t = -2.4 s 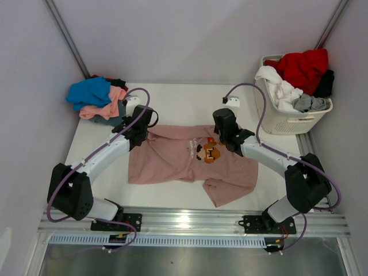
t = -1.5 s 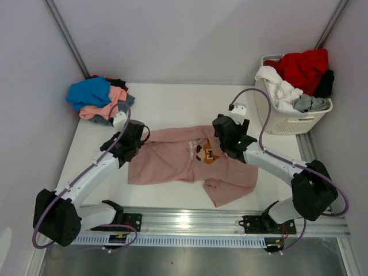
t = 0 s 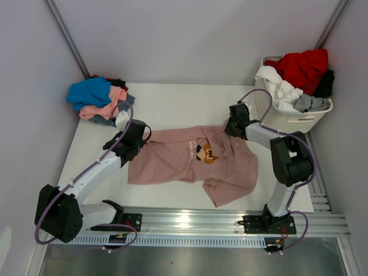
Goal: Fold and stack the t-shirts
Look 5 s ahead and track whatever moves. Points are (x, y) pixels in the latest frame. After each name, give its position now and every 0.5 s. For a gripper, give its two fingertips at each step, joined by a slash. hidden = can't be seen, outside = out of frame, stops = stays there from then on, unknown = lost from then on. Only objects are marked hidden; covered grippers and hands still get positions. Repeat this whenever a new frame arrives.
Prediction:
dusty pink printed t-shirt: (197, 159) (198, 157) (203, 134) (201, 109) (206, 104) (201, 137) (207, 142) (207, 146) (207, 150) stops
robot's left gripper: (136, 140)/(136, 140) (128, 133)/(128, 133) (108, 110)/(108, 110) (102, 86)/(102, 86) (90, 89)/(90, 89) (56, 105)/(56, 105) (129, 104)/(129, 104) (130, 114)/(130, 114) (126, 118)/(137, 115) (138, 136)/(151, 133) (146, 172)/(157, 169)
robot's right gripper: (228, 131)/(228, 131) (242, 116)/(242, 116) (274, 93)/(274, 93) (286, 67)/(286, 67) (324, 68)/(324, 68) (340, 77)/(340, 77) (261, 87)/(261, 87) (251, 105)/(251, 105) (242, 104)/(254, 107) (237, 106)/(249, 109) (228, 120)/(239, 124)

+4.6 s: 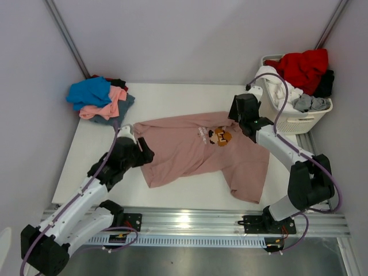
dusty pink printed t-shirt: (207, 150) (207, 150) (207, 150) (207, 150) (207, 150) (205, 151) (201, 155) (196, 158) stops
robot's left gripper: (140, 156)/(153, 153) (150, 174)/(160, 170) (150, 179)/(161, 176) (151, 187)/(158, 185) (153, 187)/(153, 187) (150, 188)/(150, 188) (137, 195)/(137, 195) (127, 182)/(128, 179) (124, 183)/(134, 171) (128, 159)/(135, 152) (128, 143)/(131, 140)
robot's right gripper: (234, 111)/(246, 114) (223, 131)/(233, 134) (220, 146)/(229, 148) (220, 147)/(229, 150) (219, 148)/(228, 150) (218, 150)/(226, 152) (218, 150)/(228, 152) (225, 147)/(235, 150) (229, 141)/(239, 145) stops

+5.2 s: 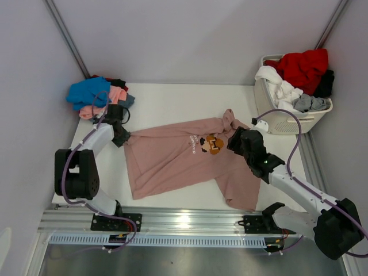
dusty pink printed t-shirt: (195, 159) (195, 159) (195, 159) (195, 159) (195, 159) (195, 159) (195, 159) (195, 159) (194, 158) (189, 156) (188, 156)
robot's left gripper: (123, 144)/(126, 141) (129, 139)/(132, 135) (121, 137)/(123, 133) (121, 130)/(123, 127) (125, 136)/(128, 134) (125, 135)/(125, 135) (121, 141)/(135, 131) (134, 135)/(134, 135) (127, 125)/(127, 125) (117, 126)/(125, 122) (116, 130)/(131, 121)
robot's right gripper: (229, 139)/(240, 143) (229, 141)/(239, 145) (229, 144)/(239, 147) (229, 144)/(239, 147) (229, 144)/(239, 147) (230, 144)/(240, 147) (229, 144)/(239, 147) (230, 144)/(240, 147) (230, 143)/(240, 147) (230, 144)/(240, 148) (228, 147)/(238, 150)

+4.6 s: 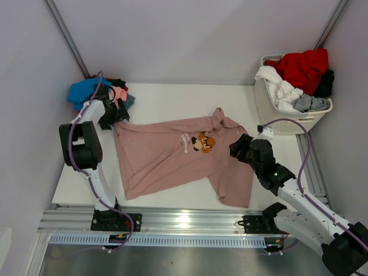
robot's left gripper: (112, 129)/(128, 121) (119, 126)/(135, 118) (120, 69)/(140, 78) (157, 98)/(166, 106) (148, 96)/(162, 104) (123, 130)/(140, 126) (124, 153)/(138, 144) (126, 163)/(138, 155) (116, 163)/(126, 153) (118, 136)/(130, 128) (110, 131)/(118, 123)
robot's right gripper: (230, 145)/(240, 149) (227, 148)/(238, 151) (227, 113)/(239, 116) (225, 122)/(237, 123) (226, 121)/(238, 122) (226, 109)/(237, 112) (224, 119)/(234, 120) (225, 123)/(234, 125) (226, 127)/(235, 129) (226, 128)/(234, 130) (228, 124)/(236, 126)

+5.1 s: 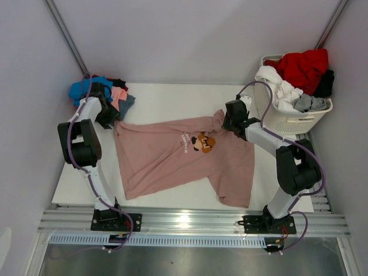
dusty pink printed t-shirt: (188, 156) (188, 156) (188, 156) (188, 156) (188, 156) (188, 156) (187, 155) (196, 142) (210, 113) (205, 107) (168, 130)
robot's left gripper: (111, 128)/(119, 122) (117, 124)/(120, 122) (117, 127)/(119, 125) (117, 127)/(117, 127) (118, 129)/(118, 129) (117, 130)/(117, 130) (116, 130)/(116, 130) (114, 111)/(114, 111) (112, 76)/(112, 76) (96, 72)/(96, 72) (44, 96)/(44, 96)
robot's right gripper: (228, 124)/(236, 126) (227, 123)/(236, 125) (225, 121)/(234, 123) (223, 122)/(232, 125) (216, 126)/(223, 128) (214, 123)/(217, 124) (215, 116)/(215, 116) (246, 93)/(246, 93) (296, 67)/(296, 67) (310, 46)/(310, 46) (324, 58)/(324, 58)

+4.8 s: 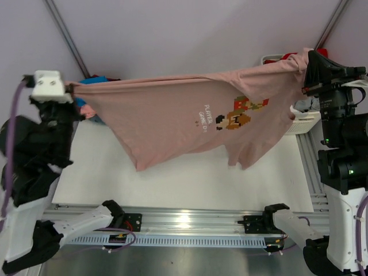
dusty pink printed t-shirt: (198, 112) (128, 153) (92, 171) (150, 155) (209, 137) (216, 137) (198, 152) (195, 156) stops
robot's left gripper: (69, 84)/(69, 84) (49, 96)/(49, 96) (59, 94)/(59, 94) (128, 67)/(128, 67) (244, 84)/(244, 84) (127, 43)/(127, 43) (136, 94)/(136, 94) (130, 106)/(130, 106) (113, 119)/(135, 113) (121, 159)/(140, 152) (134, 170)/(150, 164)
robot's right gripper: (315, 49)/(315, 49) (326, 57)/(326, 57) (276, 70)/(281, 70) (243, 97)/(249, 98) (245, 99)/(251, 99) (234, 105)/(240, 105) (222, 111)/(229, 111) (226, 129)/(233, 131) (227, 132)/(234, 133) (233, 147)/(241, 149) (238, 148)/(245, 151)

